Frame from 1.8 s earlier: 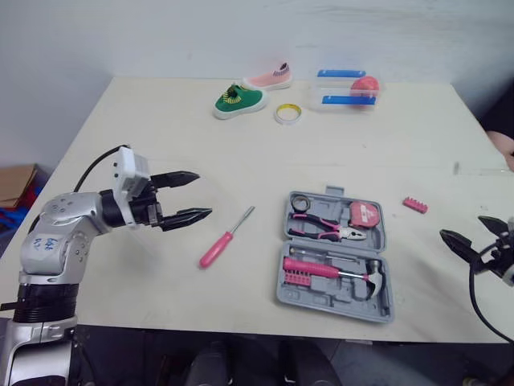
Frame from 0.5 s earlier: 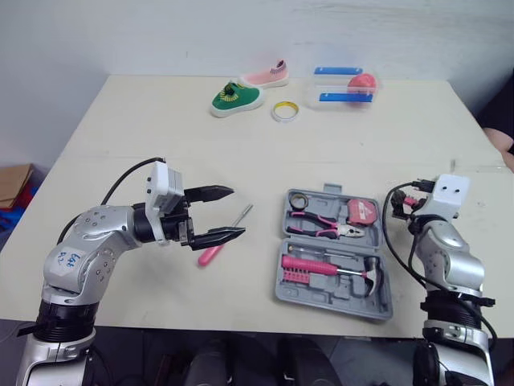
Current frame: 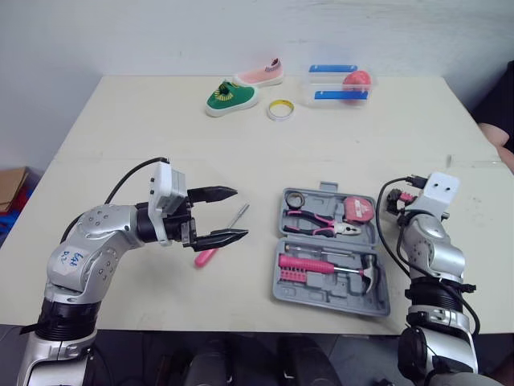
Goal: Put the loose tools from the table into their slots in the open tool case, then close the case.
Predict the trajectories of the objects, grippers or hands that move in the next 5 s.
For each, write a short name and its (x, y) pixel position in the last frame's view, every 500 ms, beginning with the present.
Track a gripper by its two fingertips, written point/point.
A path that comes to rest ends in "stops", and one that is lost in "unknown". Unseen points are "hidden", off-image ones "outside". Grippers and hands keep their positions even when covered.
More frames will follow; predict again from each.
pink screwdriver bit holder: (411, 203) (411, 203) (413, 200) (430, 216) (417, 264) (411, 262) (407, 261) (403, 261) (403, 261) (402, 260) (399, 252)
left gripper: (238, 191)/(249, 232) (238, 191)/(249, 232) (237, 191)/(247, 232) (241, 195)/(250, 236) (243, 199)/(251, 239) (241, 199)/(248, 240) (239, 200)/(245, 241) (237, 201)/(241, 243) (234, 205)/(237, 248) (231, 206)/(234, 249) (238, 207)/(239, 251)
right gripper: (393, 201)/(420, 189) (394, 201)/(417, 189) (404, 202)/(412, 194) (418, 216)/(425, 208) (403, 264)/(410, 256) (404, 267)/(410, 250) (408, 271)/(412, 244) (409, 275)/(412, 240) (403, 276)/(406, 242) (401, 272)/(404, 247) (398, 260)/(400, 247)

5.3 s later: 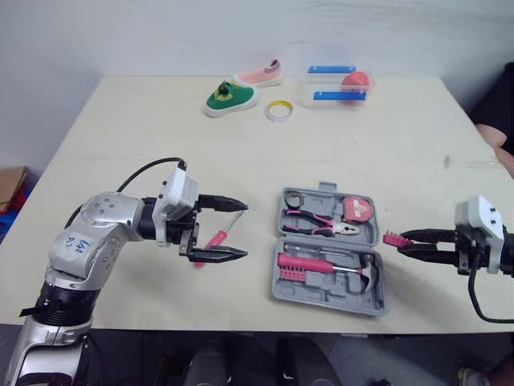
pink screwdriver bit holder: (398, 240) (346, 279) (343, 281) (338, 283) (334, 287) (332, 294) stops
grey plastic tool case: (330, 252) (330, 252) (330, 252) (329, 254) (328, 257) (327, 261) stops
left gripper: (248, 207)/(248, 253) (259, 215)/(259, 261) (262, 226)/(260, 273) (261, 227)/(260, 274) (259, 230)/(258, 277) (255, 235)/(254, 283) (252, 238)/(251, 285) (248, 240)/(247, 286) (244, 241)/(243, 287) (241, 242)/(239, 288) (240, 241)/(238, 286)
right gripper: (397, 249)/(399, 236) (346, 287)/(349, 271) (344, 288)/(346, 273) (339, 290)/(341, 275) (335, 294)/(338, 279) (334, 300)/(336, 285) (332, 303)/(335, 287) (329, 304)/(333, 285) (326, 313)/(333, 276) (330, 294)/(333, 277) (330, 284)/(330, 280)

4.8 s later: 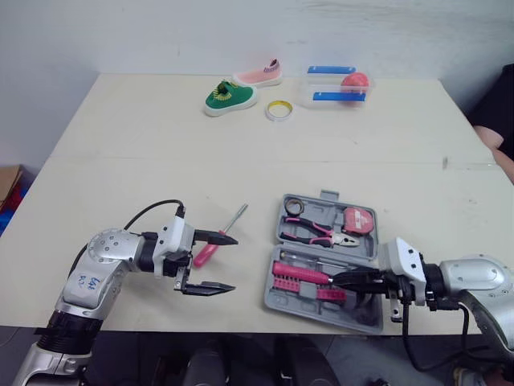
pink-handled screwdriver: (220, 238) (220, 238) (220, 238) (220, 238) (220, 238) (221, 238) (222, 237) (224, 237) (272, 256) (309, 295) (323, 304)
left gripper: (239, 243)/(236, 288) (243, 237)/(241, 283) (232, 228)/(235, 271) (191, 220)/(203, 256) (141, 215)/(164, 243) (127, 217)/(153, 238) (167, 227)/(185, 243) (206, 238)/(216, 248) (257, 253)/(259, 266) (286, 285)/(288, 301) (299, 295)/(301, 311)
right gripper: (332, 282)/(333, 277) (328, 291)/(329, 286) (346, 290)/(349, 282) (394, 275)/(405, 258) (440, 268)/(466, 242) (451, 268)/(483, 235) (409, 280)/(433, 239) (367, 291)/(382, 243) (393, 310)/(408, 262) (403, 325)/(419, 275) (399, 328)/(416, 277)

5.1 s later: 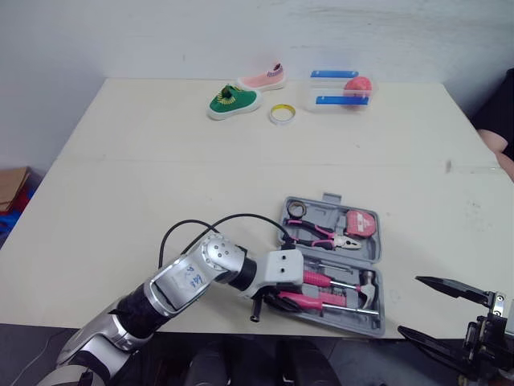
pink screwdriver bit holder: (329, 298) (333, 300) (334, 301) (333, 300) (332, 303) (334, 304) (328, 298) (321, 290) (293, 270) (289, 267) (289, 266)
pink-handled screwdriver: (325, 305) (324, 310) (325, 312) (323, 312) (322, 313) (323, 316) (317, 310) (311, 302) (285, 282) (282, 279) (282, 279)
grey plastic tool case: (325, 263) (330, 268) (331, 269) (329, 269) (328, 271) (330, 272) (326, 267) (319, 259) (286, 241) (281, 237) (281, 236)
left gripper: (301, 295)/(303, 311) (303, 285)/(309, 324) (324, 302)/(325, 306) (324, 310)/(324, 314) (319, 309)/(319, 313) (288, 261)/(288, 265) (278, 244)/(277, 249) (275, 238)/(274, 244) (245, 228)/(244, 234) (203, 221)/(211, 231) (186, 209)/(206, 223)
right gripper: (398, 328)/(415, 277) (390, 329)/(408, 277) (385, 326)/(401, 275) (400, 350)/(417, 298) (403, 348)/(424, 301) (404, 306)/(419, 284) (385, 279)/(394, 268) (361, 257)/(364, 253) (325, 236)/(326, 232) (349, 231)/(358, 223) (351, 224)/(370, 213)

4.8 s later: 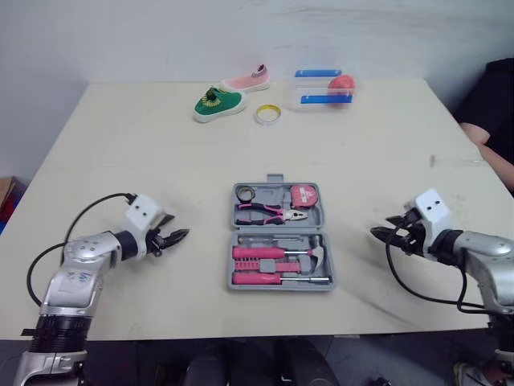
pink screwdriver bit holder: (289, 266) (289, 266) (292, 265) (293, 263) (292, 260) (291, 254) (290, 253) hidden hidden hidden hidden
pink-handled screwdriver: (282, 279) (282, 279) (284, 277) (284, 275) (283, 271) (283, 265) (283, 266) (288, 273) hidden hidden hidden
grey plastic tool case: (281, 236) (281, 236) (284, 234) (287, 233) (287, 230) (287, 221) (289, 227) (294, 249) (290, 250) (289, 249) (284, 240)
left gripper: (174, 216)/(190, 230) (205, 198)/(230, 211) (234, 202)/(247, 205) (241, 202)/(250, 205) (244, 199)/(252, 202) (241, 192)/(246, 196) (233, 195)/(238, 206) (209, 208)/(222, 234) (184, 209)/(195, 228) (236, 204)/(237, 208) (248, 217)/(249, 222)
right gripper: (370, 231)/(385, 219) (323, 215)/(347, 204) (318, 211)/(331, 204) (317, 206)/(328, 202) (319, 204)/(328, 200) (324, 202)/(331, 197) (330, 209)/(337, 201) (349, 240)/(360, 218) (366, 264)/(383, 247) (330, 289)/(332, 284) (314, 262)/(316, 257)

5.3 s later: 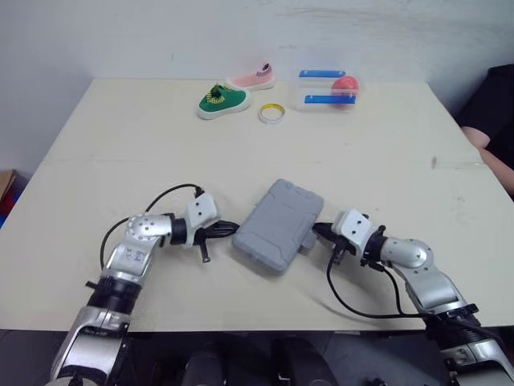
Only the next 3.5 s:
left gripper: (239, 225)/(239, 230) (264, 222)/(264, 227) (290, 220)/(290, 224) (303, 217)/(303, 221) (299, 216)/(299, 220) (296, 215)/(296, 219) (258, 197)/(258, 201) (145, 199)/(167, 228)
right gripper: (312, 229)/(314, 224) (311, 235)/(313, 231) (310, 242)/(313, 237) (308, 245)/(310, 241) (302, 244)/(304, 240) (296, 243)/(297, 239) (333, 247)/(333, 243) (382, 237)/(397, 195)

